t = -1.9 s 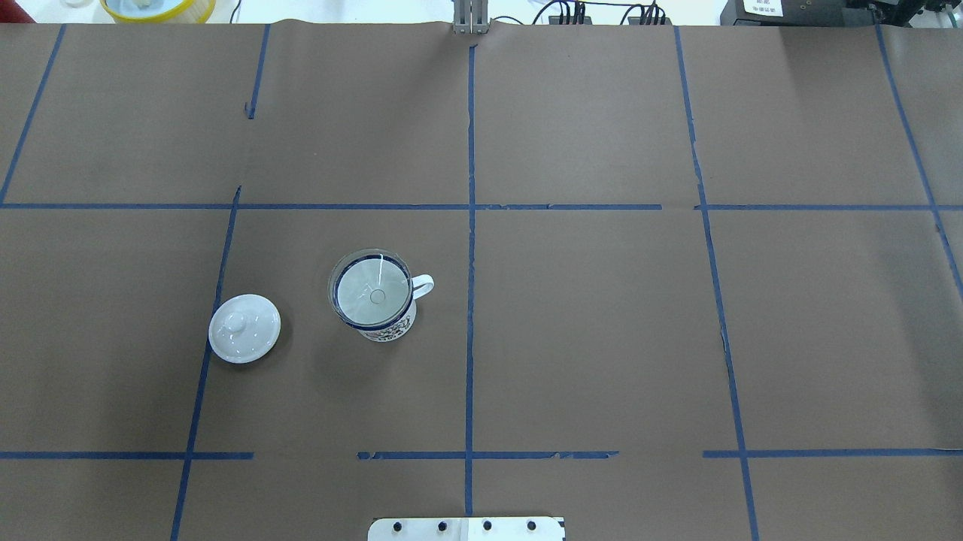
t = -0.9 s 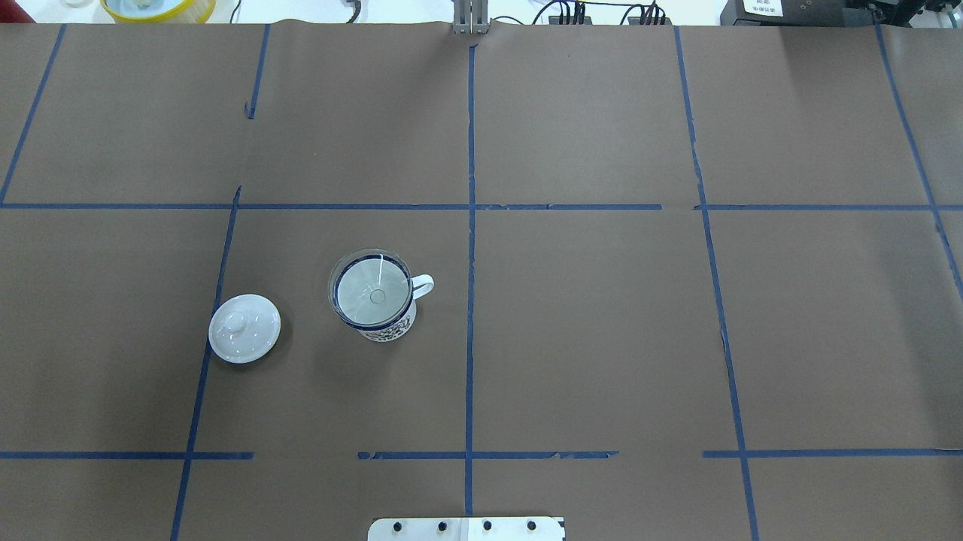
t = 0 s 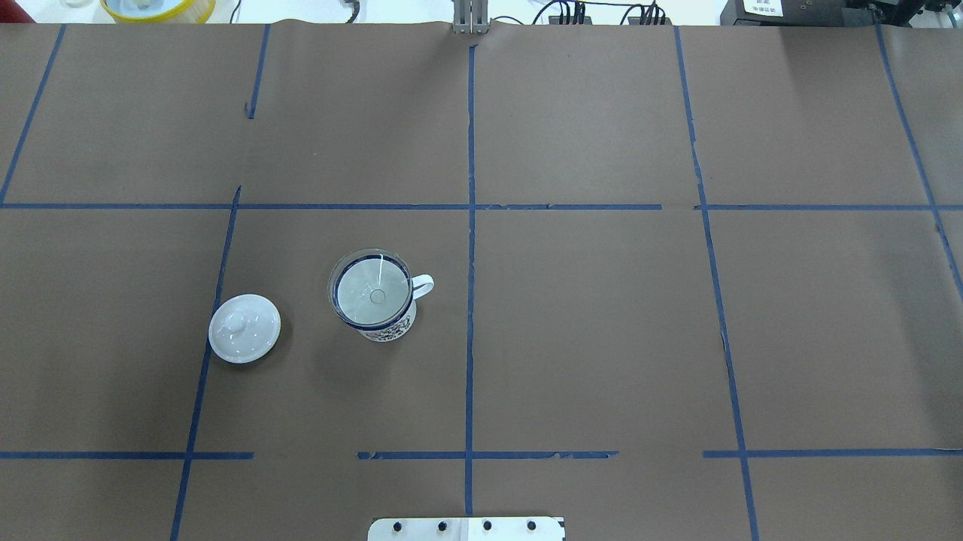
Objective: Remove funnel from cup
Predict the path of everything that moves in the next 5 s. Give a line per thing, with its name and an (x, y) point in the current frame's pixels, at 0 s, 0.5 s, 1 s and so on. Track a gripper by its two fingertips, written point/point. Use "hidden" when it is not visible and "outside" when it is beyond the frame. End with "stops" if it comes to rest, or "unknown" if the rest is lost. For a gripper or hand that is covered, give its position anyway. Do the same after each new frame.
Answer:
robot's left gripper: outside outside outside (91, 161)/(158, 146) (240, 218)/(297, 205) (293, 265)/(342, 253) (309, 287)/(354, 276) (314, 292)/(350, 282) (319, 293)/(349, 286) (322, 293)/(345, 287) (327, 292)/(341, 288)

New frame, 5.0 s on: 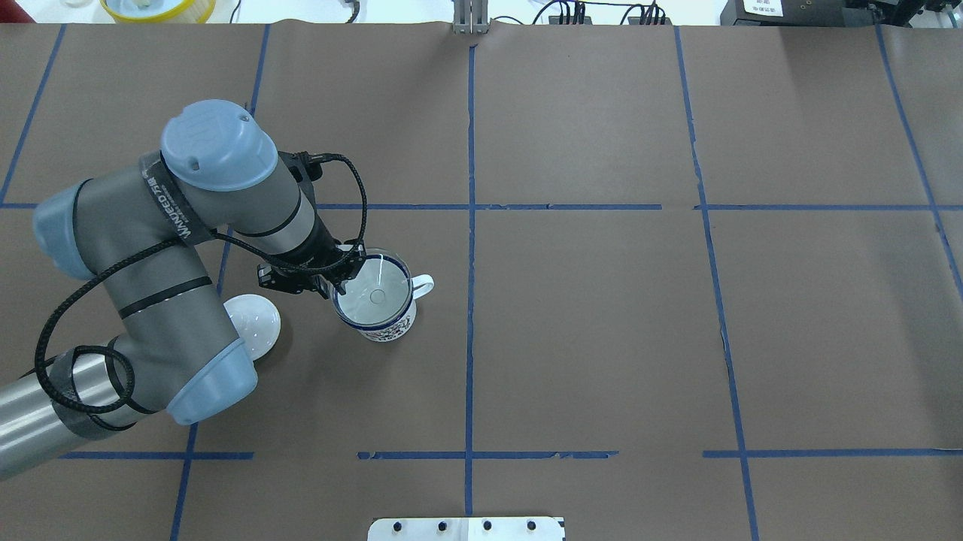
clear glass funnel: (372, 289) (373, 282) (373, 280) (358, 238) (337, 182) (311, 102) (310, 86) (309, 70) (317, 87) (330, 119) (340, 132)
robot's left gripper: (327, 292)/(342, 288) (333, 291)/(336, 290) (333, 289)/(336, 288) (328, 275)/(331, 274) (292, 200)/(295, 199) (267, 100)/(269, 99) (261, 64)/(264, 63) (266, 65)/(268, 65) (290, 99)/(292, 98) (298, 126)/(300, 126) (286, 133)/(316, 127)

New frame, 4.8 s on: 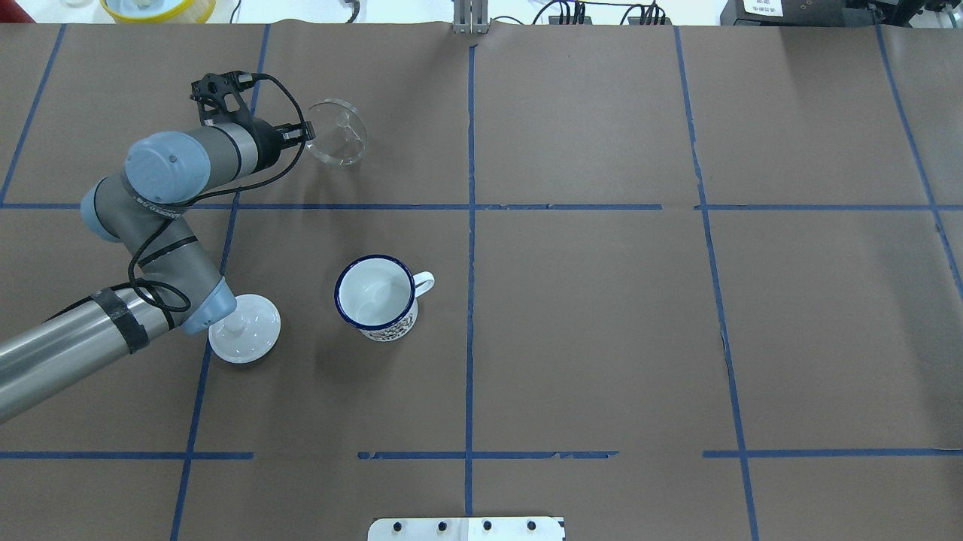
white lid with knob: (244, 328) (244, 328) (244, 328) (244, 328) (244, 328) (244, 328) (244, 328) (244, 325) (254, 302) (313, 282) (357, 280)
robot's left gripper: (291, 133)/(309, 129) (270, 144)/(317, 134) (208, 202)/(261, 189) (200, 290)/(255, 274) (215, 330)/(267, 317) (216, 330)/(261, 319) (219, 331)/(252, 323) (225, 328)/(248, 322) (229, 304)/(253, 298) (299, 273)/(325, 265) (345, 275)/(369, 267)

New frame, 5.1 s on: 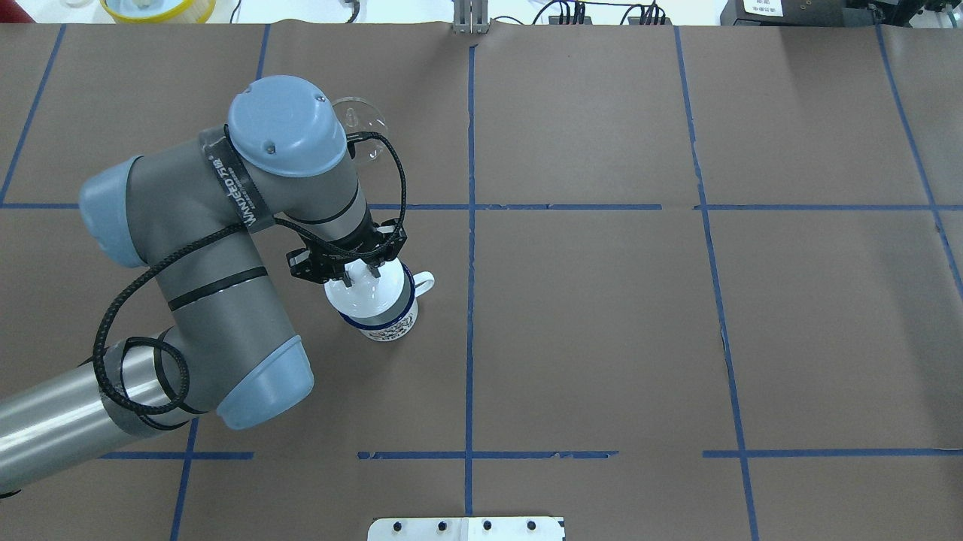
robot's left gripper: (349, 279)/(373, 271) (357, 285)/(381, 278) (359, 285)/(383, 278) (356, 286)/(380, 279) (357, 287)/(381, 279) (346, 289)/(391, 275) (322, 273)/(379, 260) (201, 174)/(263, 170) outside/(48, 107) outside outside

